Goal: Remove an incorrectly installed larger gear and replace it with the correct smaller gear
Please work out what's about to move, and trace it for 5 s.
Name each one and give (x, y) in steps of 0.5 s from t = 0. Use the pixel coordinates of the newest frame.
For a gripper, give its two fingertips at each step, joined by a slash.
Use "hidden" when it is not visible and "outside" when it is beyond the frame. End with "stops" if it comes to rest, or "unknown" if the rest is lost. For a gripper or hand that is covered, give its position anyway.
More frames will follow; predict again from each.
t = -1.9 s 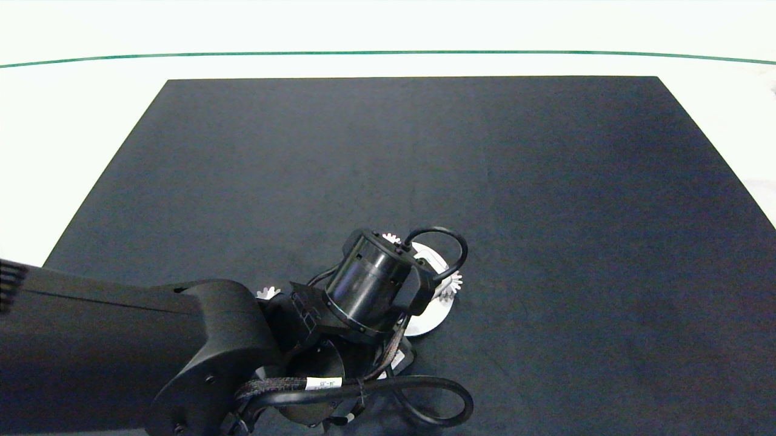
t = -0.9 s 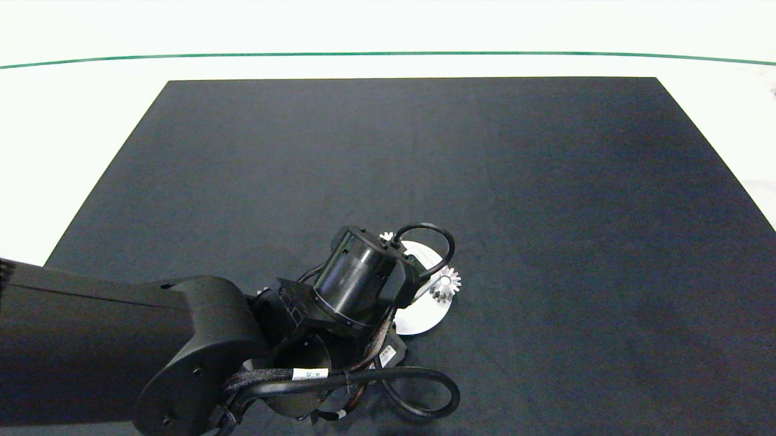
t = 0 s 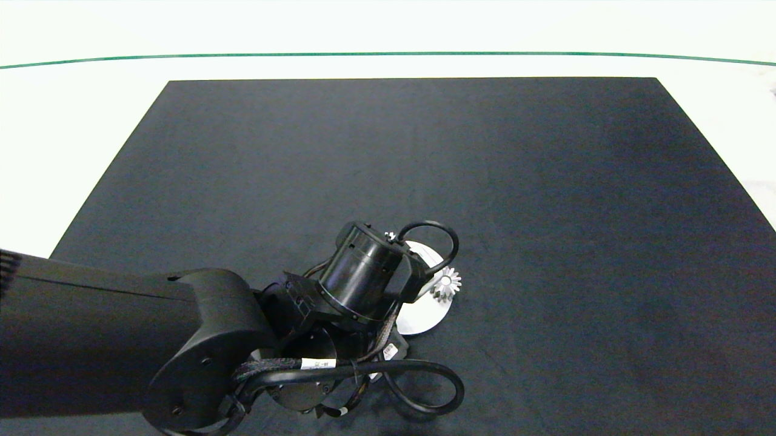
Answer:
robot's left gripper: (354, 280)/(397, 338) (354, 279)/(397, 336) (341, 278)/(385, 335) (288, 284)/(345, 342) (238, 335)/(302, 393) (237, 359)/(308, 407) (268, 372)/(341, 421) (289, 375)/(358, 427) (294, 364)/(361, 413) (298, 365)/(359, 407) (303, 369)/(354, 406)

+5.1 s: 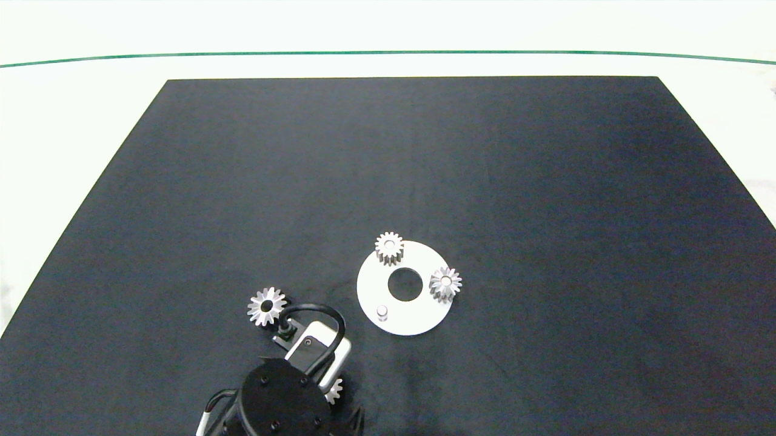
small silver gear: (324, 388) (324, 388) (325, 388) (328, 388) (332, 382) (346, 354) (368, 321) hidden hidden hidden hidden
robot's left gripper: (305, 369)/(354, 405) (312, 371)/(350, 400) (316, 376)/(344, 397) (321, 379)/(339, 393) (324, 384)/(333, 390) (340, 348)/(349, 355) (357, 316)/(366, 324) (371, 311)/(380, 319) (381, 317)/(390, 324) (376, 307)/(384, 314) (372, 302)/(380, 309)

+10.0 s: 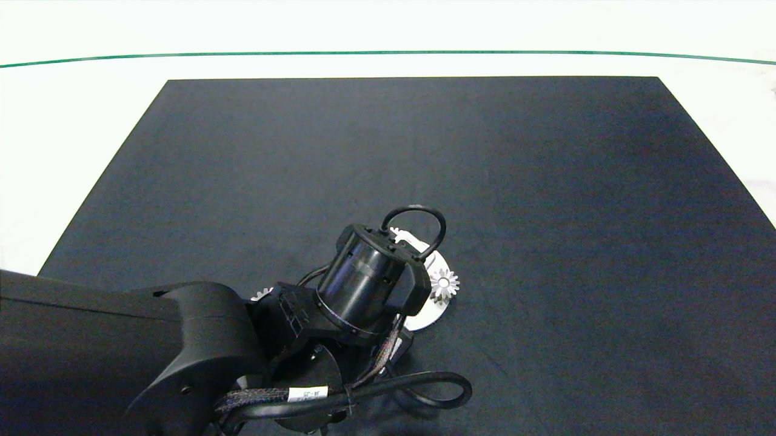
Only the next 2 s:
robot's left gripper: (373, 299)/(381, 306) (378, 304)/(385, 311) (376, 308)/(383, 315) (376, 308)/(383, 315) (354, 285)/(407, 338)

